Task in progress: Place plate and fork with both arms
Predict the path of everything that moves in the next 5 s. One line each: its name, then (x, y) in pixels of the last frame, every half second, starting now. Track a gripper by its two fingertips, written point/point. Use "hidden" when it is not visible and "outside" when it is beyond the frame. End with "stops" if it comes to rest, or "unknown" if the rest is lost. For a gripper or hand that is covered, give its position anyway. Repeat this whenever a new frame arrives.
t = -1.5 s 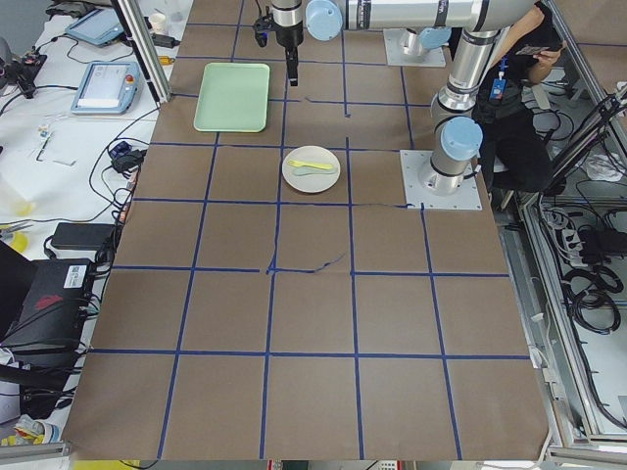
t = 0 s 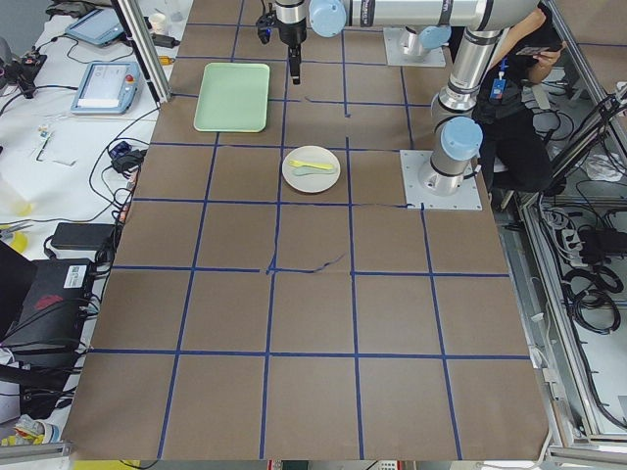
white round plate: (311, 169) (311, 169) (311, 169) (311, 169) (311, 169) (311, 169) (311, 169) (307, 166) (284, 144) (261, 123) (243, 102)
yellow plastic fork: (311, 164) (311, 164) (311, 164) (311, 164) (311, 164) (311, 164) (311, 164) (307, 161) (284, 140) (261, 118) hidden
pale green spoon: (312, 172) (312, 172) (312, 172) (312, 172) (312, 172) (312, 172) (312, 172) (309, 169) (286, 147) (263, 126) hidden
robot's left gripper: (297, 84)/(296, 65) (299, 85)/(299, 66) (295, 92)/(295, 73) (295, 116)/(292, 96) (297, 170)/(294, 147) (305, 196)/(302, 173) (309, 200)/(307, 181) (306, 194)/(305, 190) (291, 182)/(291, 181) (259, 151)/(259, 149) (233, 117)/(233, 115)
robot's right gripper: outside outside (297, 0)/outside (294, 6)/outside (293, 10)/outside stops

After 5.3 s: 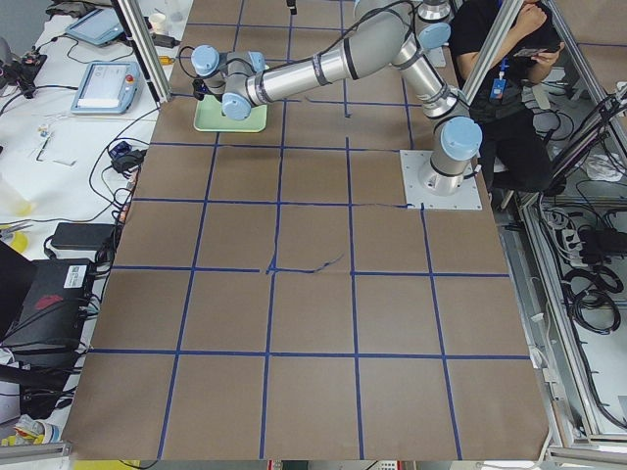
robot's left gripper: (235, 110)/(235, 109) (233, 112)/(234, 111) (230, 111)/(231, 108) (224, 112)/(229, 96) (244, 125)/(249, 103) (263, 128)/(268, 106) (268, 129)/(272, 106) stops
robot's right gripper: (293, 13)/outside (293, 14)/outside (291, 14)/outside (274, 21)/(276, 7) (249, 42)/(253, 29) (235, 67)/(238, 57) (234, 82)/(236, 75) (237, 89)/(239, 82) (239, 91)/(240, 85) (239, 89)/(239, 88) (235, 79)/(236, 77)

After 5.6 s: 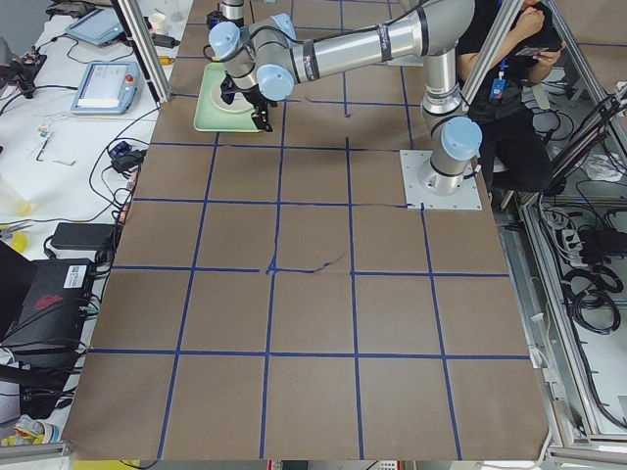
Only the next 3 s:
robot's left gripper: (271, 131)/(275, 108) (271, 131)/(275, 108) (271, 128)/(275, 106) (272, 114)/(272, 92) (281, 93)/(278, 74) (280, 87)/(280, 68) (282, 84)/(282, 65)
robot's right gripper: (234, 65)/(234, 64) (237, 69)/(238, 66) (242, 49)/(245, 37) (267, 18)/(268, 4) (287, 4)/outside outside (296, 1)/outside

